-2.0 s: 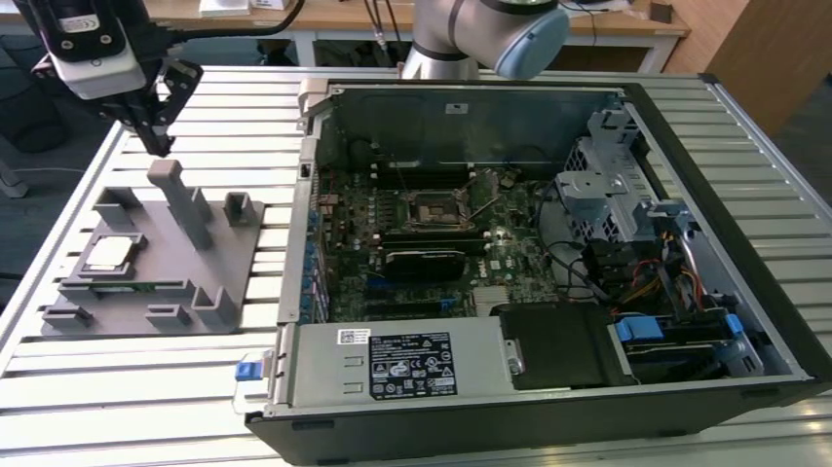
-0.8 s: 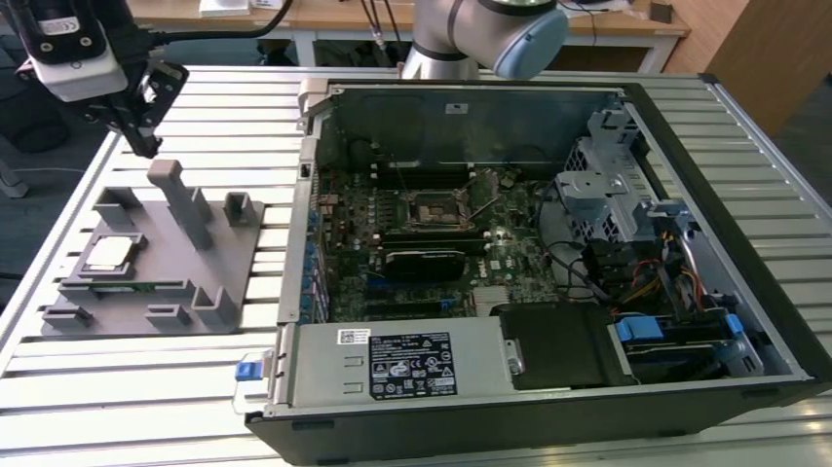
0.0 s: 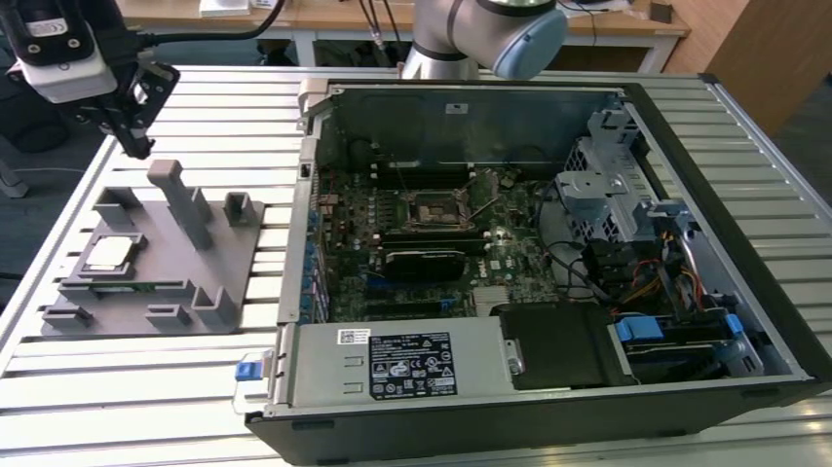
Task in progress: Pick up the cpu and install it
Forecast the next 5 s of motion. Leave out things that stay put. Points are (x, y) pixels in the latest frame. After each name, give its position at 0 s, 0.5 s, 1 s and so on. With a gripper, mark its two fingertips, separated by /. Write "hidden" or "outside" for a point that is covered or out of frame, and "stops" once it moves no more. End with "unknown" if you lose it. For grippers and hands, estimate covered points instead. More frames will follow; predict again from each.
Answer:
gripper: (153, 180)/(152, 179) (148, 180)/(147, 180) (136, 182)/(135, 182) (124, 185)/(123, 185) (116, 188)/(115, 188) (110, 189)/(110, 189) (106, 190)/(105, 190) (101, 191)/(101, 191) (97, 192)/(97, 192) (93, 194)/(93, 194) (89, 195)/(88, 195)

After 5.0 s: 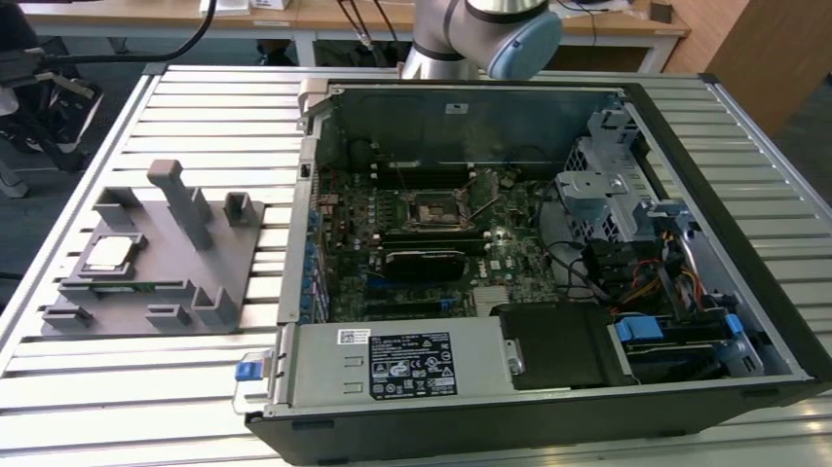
gripper: (89, 195)/(88, 195) (81, 196)/(81, 196) (72, 197)/(72, 197) (67, 199)/(66, 198) (63, 200)/(62, 200) (62, 200)/(61, 200) (61, 201)/(61, 201) (63, 202)/(62, 202) (65, 204)/(65, 204) stops

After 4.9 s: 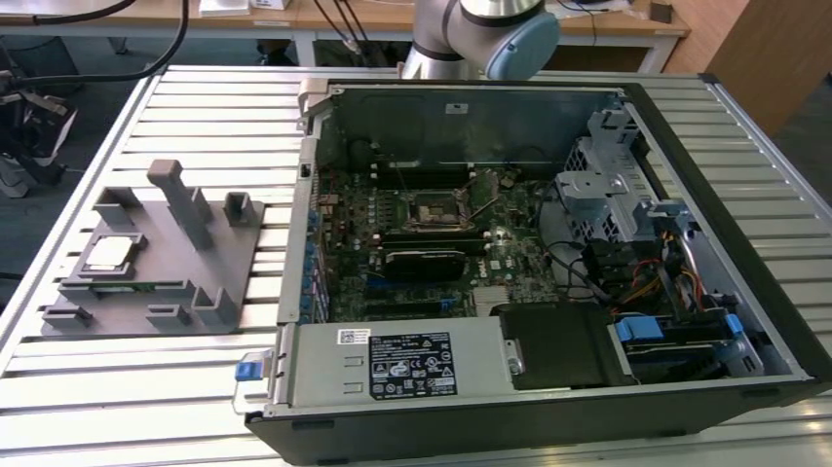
gripper: (68, 206)/(67, 206) (69, 208)/(69, 208) (75, 210)/(66, 210) (84, 211)/(58, 210) (96, 212)/(48, 211) (102, 214)/(44, 212) (103, 215)/(45, 213) (104, 216)/(46, 214) (105, 218)/(48, 216) stops

